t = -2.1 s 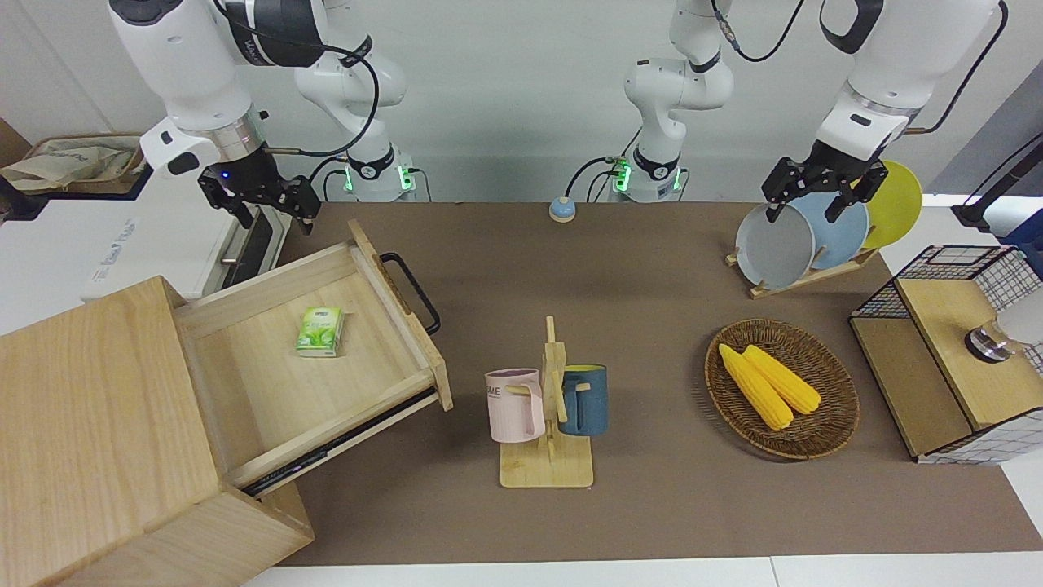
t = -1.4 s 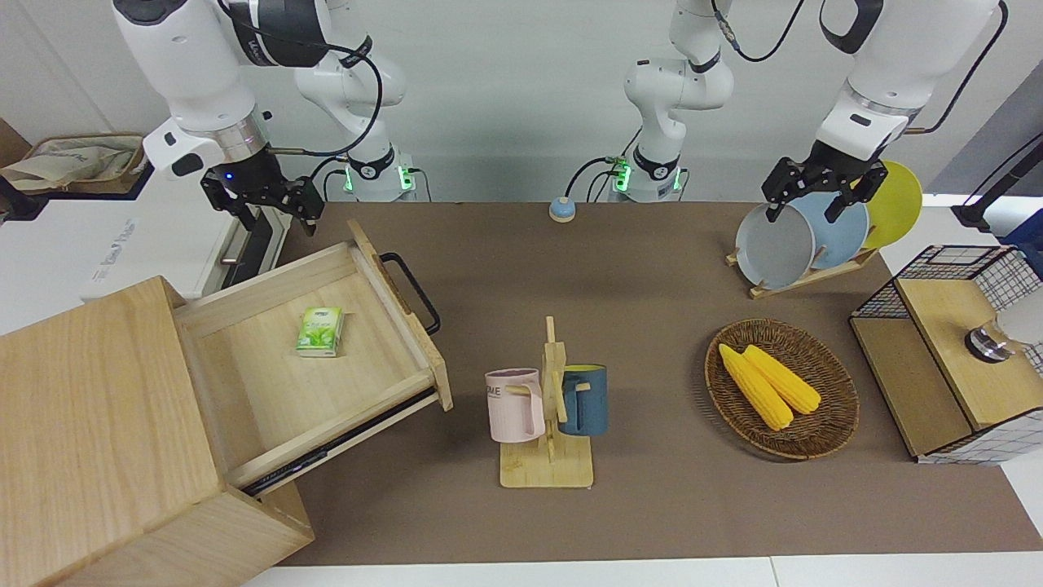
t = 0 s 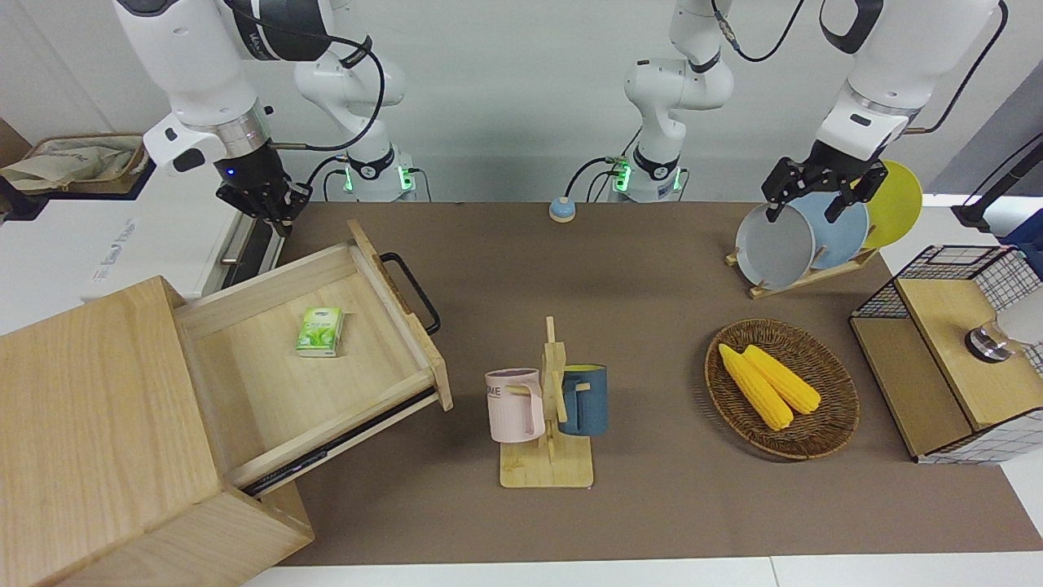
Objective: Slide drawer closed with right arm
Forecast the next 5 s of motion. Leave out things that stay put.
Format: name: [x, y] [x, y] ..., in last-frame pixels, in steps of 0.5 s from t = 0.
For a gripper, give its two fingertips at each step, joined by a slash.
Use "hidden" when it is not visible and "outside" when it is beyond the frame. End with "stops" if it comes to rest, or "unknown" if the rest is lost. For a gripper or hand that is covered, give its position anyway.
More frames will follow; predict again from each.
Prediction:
wooden drawer with black handle: [303, 355] [303, 355] [303, 355] [303, 355] [303, 355] [303, 355] [303, 355] [303, 356] [301, 357] [299, 358] [278, 368]
small green packet: [319, 331] [319, 331] [319, 331] [319, 331] [319, 331] [319, 331] [319, 331] [319, 331] [317, 333] [315, 334] [294, 343]
robot's right gripper: [286, 232]/[287, 232] [288, 209]/[289, 209] [293, 171]/[294, 171] [355, 165]/[355, 165] [424, 179]/[424, 180] [462, 232]/[462, 233] [472, 263]/[472, 264] [468, 287]/[468, 287] [459, 305]/[460, 305] [447, 319]/[447, 319] [424, 330]/[424, 331]

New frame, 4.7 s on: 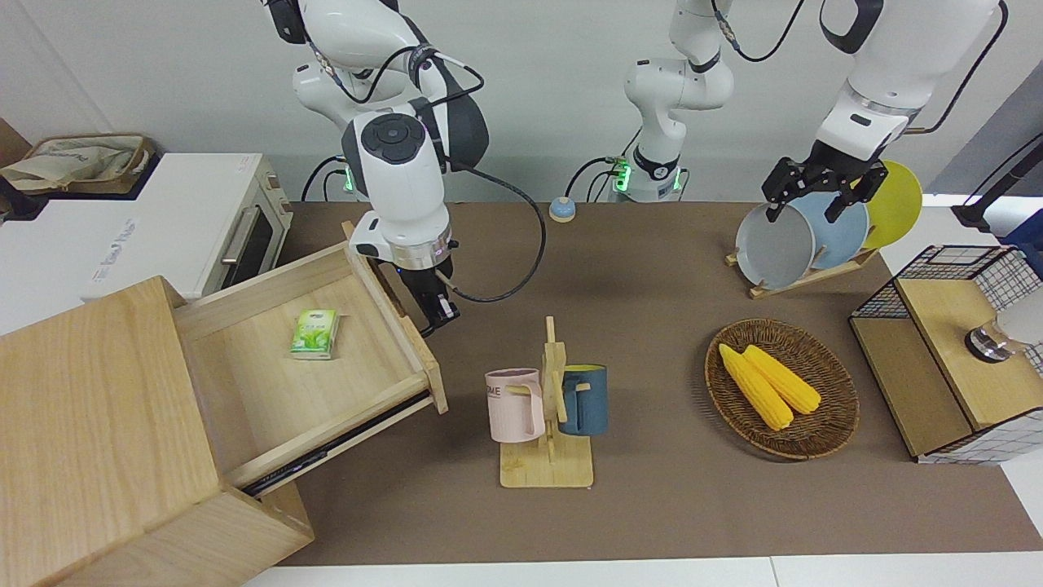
wooden drawer with black handle: [298, 359] [260, 376] [224, 393] [188, 410] [150, 427] [124, 439] stops
small green packet: [315, 334] [276, 351] [240, 366] [205, 383] hidden hidden hidden hidden hidden hidden hidden
robot's right gripper: [439, 323]/[439, 323] [406, 337]/[406, 337] [369, 346]/[369, 346] [335, 351]/[336, 352] [300, 354]/[301, 354] [269, 353]/[270, 353] [270, 352]/[271, 352] [270, 352]/[271, 352] [270, 352]/[271, 352] [284, 349]/[284, 349] [328, 328]/[329, 328]

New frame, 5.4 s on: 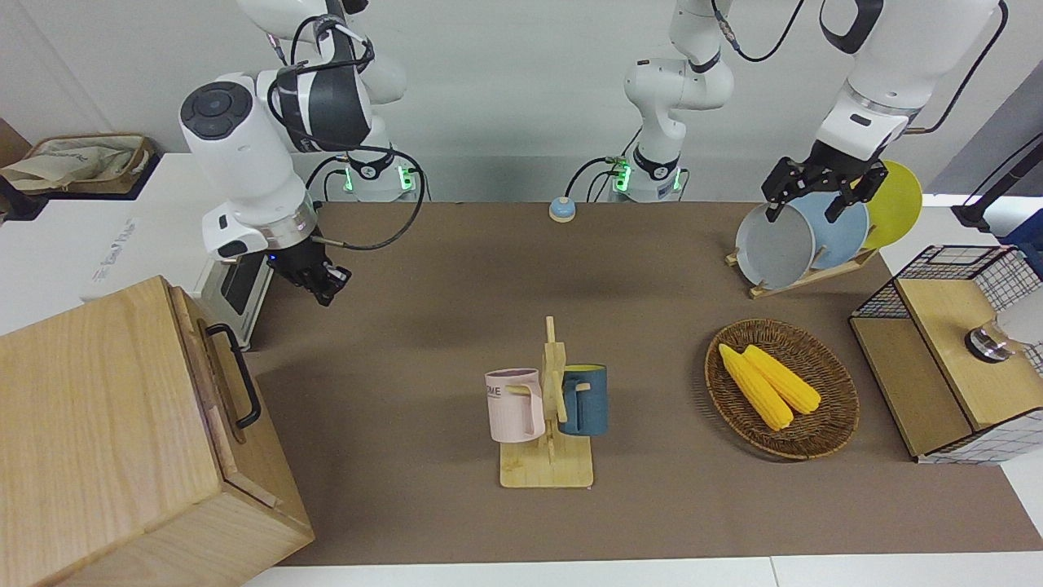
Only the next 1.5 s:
robot's right gripper: [326, 298]/[327, 299] [273, 257]/[274, 257] [269, 240]/[269, 240] [274, 232]/[279, 232]

